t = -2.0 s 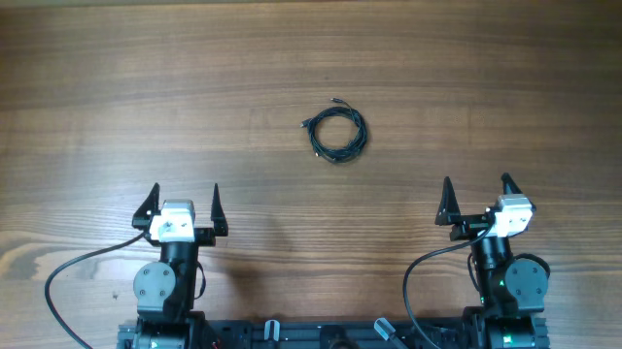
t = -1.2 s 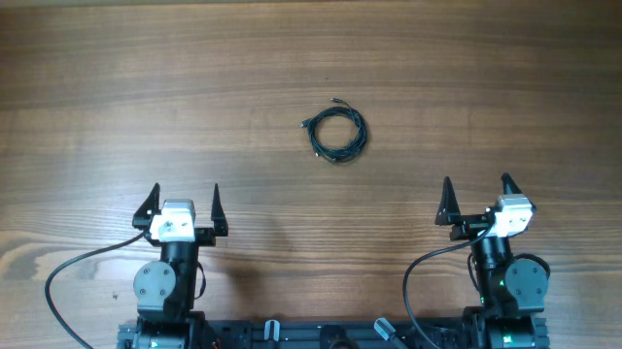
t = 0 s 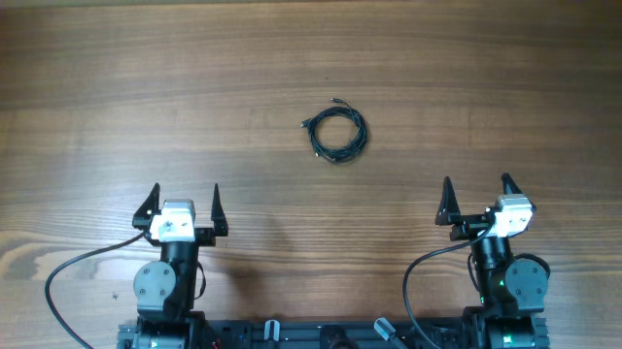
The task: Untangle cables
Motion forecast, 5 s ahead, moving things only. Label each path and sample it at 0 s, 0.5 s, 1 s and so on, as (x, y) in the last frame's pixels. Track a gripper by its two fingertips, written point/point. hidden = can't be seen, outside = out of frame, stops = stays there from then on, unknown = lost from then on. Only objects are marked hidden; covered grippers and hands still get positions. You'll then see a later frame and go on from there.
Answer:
robot's left gripper: (160, 184)/(214, 184) (160, 184)/(214, 184) (157, 183)/(212, 183) (148, 185)/(203, 180) (131, 134)/(195, 133) (155, 68)/(215, 74) (170, 59)/(226, 64) (184, 40)/(238, 54) outside/(227, 8) (153, 44)/(213, 50) (148, 38)/(209, 40)
robot's right gripper: (447, 179)/(502, 174) (447, 179)/(501, 174) (447, 179)/(502, 174) (447, 179)/(502, 174) (447, 179)/(501, 174) (447, 179)/(501, 175) (447, 179)/(501, 175) (445, 180)/(499, 174) (446, 178)/(495, 176) (458, 173)/(507, 176) (494, 100)/(565, 97)

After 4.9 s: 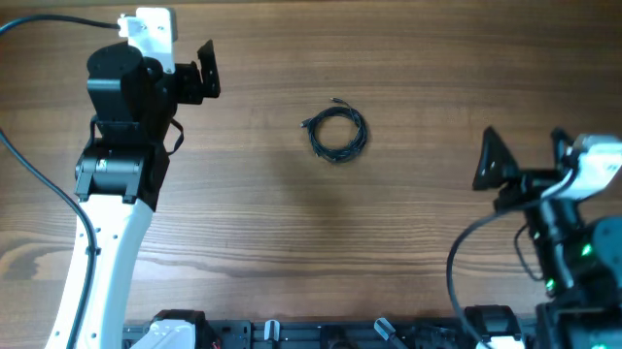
robot's left gripper: (149, 39)/(210, 43) (149, 41)/(209, 40) (157, 55)/(215, 50) (174, 61)/(201, 57) (193, 67)/(240, 57) (234, 68)/(278, 66) (268, 89)/(308, 99) (283, 105)/(315, 116) (294, 106)/(317, 114) (306, 118)/(322, 124) (310, 126)/(324, 132)
robot's right gripper: (489, 124)/(555, 124) (482, 55)/(555, 46) (449, 46)/(509, 36) (449, 52)/(484, 47) (439, 50)/(494, 41) (427, 52)/(477, 45) (416, 58)/(462, 50) (428, 54)/(476, 51) (445, 46)/(496, 52) (448, 48)/(499, 55) (447, 52)/(499, 60)

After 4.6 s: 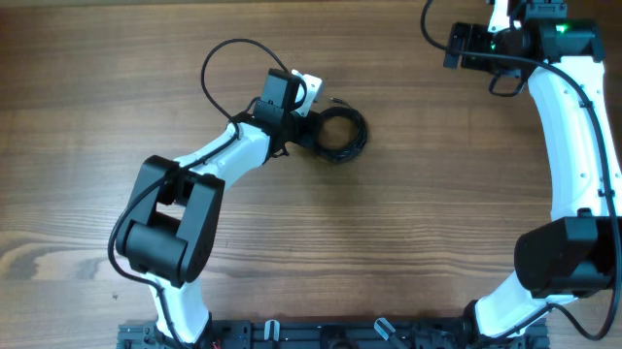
coiled black cable bundle: (336, 133) (338, 137) (340, 140) (342, 142) (339, 133) (322, 113) (314, 97) (328, 99) (324, 90) stops
robot's left gripper: (307, 118)/(321, 124) (313, 126)/(325, 132) (324, 131)/(324, 131) (324, 123)/(324, 123) (322, 114)/(322, 114) (314, 95)/(314, 95) (307, 81)/(307, 81) (321, 83)/(321, 83) (309, 69)/(309, 69) (315, 73)/(315, 73) (315, 73)/(315, 73)
robot's right gripper: (447, 51)/(499, 59) (447, 52)/(499, 60) (447, 52)/(498, 60) (447, 55)/(498, 62) (439, 59)/(490, 61) (429, 63)/(476, 62) (409, 79)/(450, 78) (397, 81)/(432, 72) (369, 93)/(399, 77) (353, 91)/(377, 76) (355, 89)/(375, 79)

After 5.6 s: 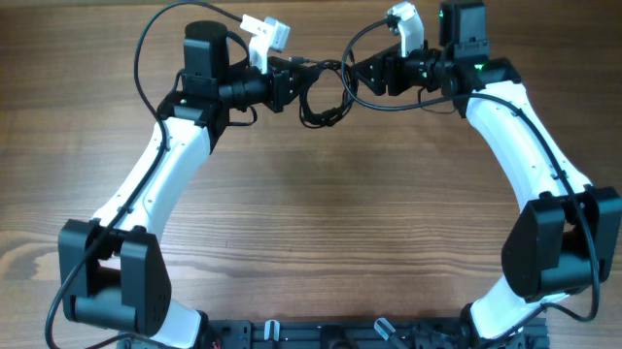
coiled black cable bundle: (328, 93) (341, 100) (341, 99) (337, 95) (321, 81) (335, 85) (374, 105) (364, 101) (341, 91) (325, 81) (335, 73)
robot's left gripper: (317, 74)/(317, 74) (330, 81)/(331, 81) (335, 81)/(335, 81) (332, 77)/(332, 78) (305, 64)/(305, 64) (234, 52)/(234, 52) (231, 55)/(237, 55) (268, 65)/(278, 67) (275, 71)/(285, 73) (299, 83)/(309, 87) (309, 91)/(318, 95)
robot's right gripper: (353, 69)/(373, 59) (352, 59)/(372, 50) (355, 61)/(372, 54) (365, 62)/(369, 60) (380, 63)/(381, 62) (402, 66)/(403, 66) (416, 68)/(417, 68) (394, 56)/(394, 56) (371, 30)/(372, 30) (348, 20)/(348, 20) (346, 13)/(346, 13)

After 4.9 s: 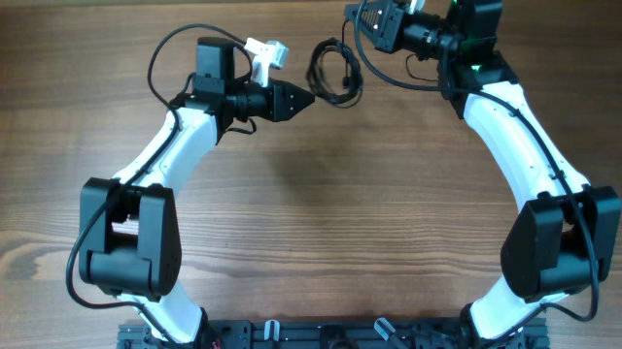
coiled black cable bundle: (334, 73) (338, 76) (328, 79) (327, 79) (335, 78) (336, 80) (335, 81) (330, 81) (326, 81) (322, 79) (318, 76)
robot's left gripper: (307, 95)/(315, 97) (308, 83)/(320, 89) (302, 76)/(316, 82) (300, 75)/(313, 80) (315, 73)/(318, 74) (318, 76)/(318, 76) (303, 76)/(303, 76) stops
robot's right gripper: (347, 13)/(347, 13) (343, 15)/(343, 15) (340, 17)/(340, 17) (339, 18)/(339, 18) (339, 19)/(339, 18) (339, 19)/(339, 19) (347, 42)/(348, 42) (345, 71)/(346, 71) (337, 80)/(338, 80) (317, 80)/(354, 82) (330, 78)/(370, 88)

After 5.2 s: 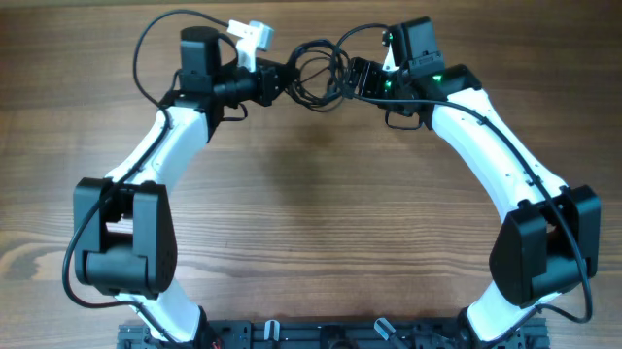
coiled black cable bundle: (317, 75) (312, 71) (314, 72) (315, 70) (315, 69) (315, 70) (314, 72) (309, 70) (298, 67) (287, 64) (299, 69)
robot's left gripper: (297, 71)/(297, 71) (289, 69)/(290, 69) (292, 70)/(292, 71) (294, 68)/(294, 68) (294, 67)/(294, 67) (297, 68)/(297, 68) (298, 69)/(298, 69) (296, 67)/(296, 67) (274, 63)/(274, 63) (267, 63)/(267, 63) (283, 68)/(283, 68)
robot's right gripper: (342, 82)/(382, 95) (353, 80)/(377, 90) (348, 71)/(365, 78) (342, 76)/(350, 79) (343, 76)/(350, 79) (342, 74)/(349, 77) (338, 80)/(339, 80) (347, 87)/(348, 87) (390, 92)/(391, 92) (395, 87)/(405, 92) (351, 81)/(363, 81)

